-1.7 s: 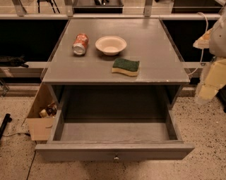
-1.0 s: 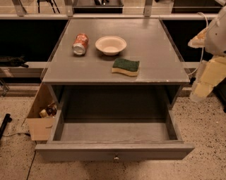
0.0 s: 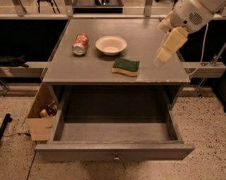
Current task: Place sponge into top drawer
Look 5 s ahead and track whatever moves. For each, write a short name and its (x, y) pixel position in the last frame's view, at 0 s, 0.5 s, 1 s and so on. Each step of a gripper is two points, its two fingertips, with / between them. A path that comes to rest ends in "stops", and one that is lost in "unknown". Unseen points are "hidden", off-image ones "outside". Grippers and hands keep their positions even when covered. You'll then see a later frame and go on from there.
robot gripper with yellow fingers: (157, 64)/(157, 28) (157, 62)/(158, 26) (153, 61)/(157, 27) (146, 60)/(154, 31) (138, 60)/(148, 36) (131, 63)/(142, 41) (124, 66)/(135, 46) (122, 71)/(132, 52) (120, 74)/(129, 55) (121, 75)/(128, 57) (122, 73)/(128, 58)

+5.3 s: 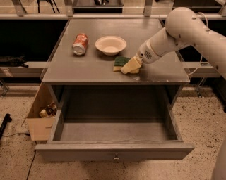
green and yellow sponge: (127, 65) (127, 64) (127, 63) (129, 59) (130, 57) (132, 57) (142, 60) (156, 65) (162, 71) (164, 78) (167, 91)
robot gripper with yellow fingers: (123, 72)/(128, 59) (124, 70)/(128, 59) (124, 69)/(129, 58) (125, 65)/(130, 53) (127, 63)/(131, 52) (128, 63)/(133, 52) (138, 66)/(143, 54) (152, 71)/(156, 58) (158, 78)/(162, 65) (160, 86)/(165, 72) (162, 98)/(167, 85)

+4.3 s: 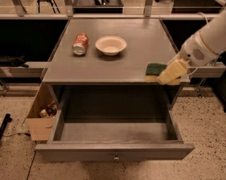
green and yellow sponge: (163, 74) (166, 87) (168, 99) (165, 109) (157, 111) (152, 111) (141, 111) (131, 114) (124, 116) (121, 115) (120, 115)
robot gripper with yellow fingers: (160, 82)/(164, 68) (162, 94)/(166, 80) (164, 106)/(169, 93) (160, 116)/(166, 103) (153, 118)/(159, 106) (147, 117)/(154, 106) (136, 116)/(143, 106) (127, 119)/(133, 109) (119, 120)/(126, 111) (116, 118)/(123, 110) (115, 117)/(122, 109)

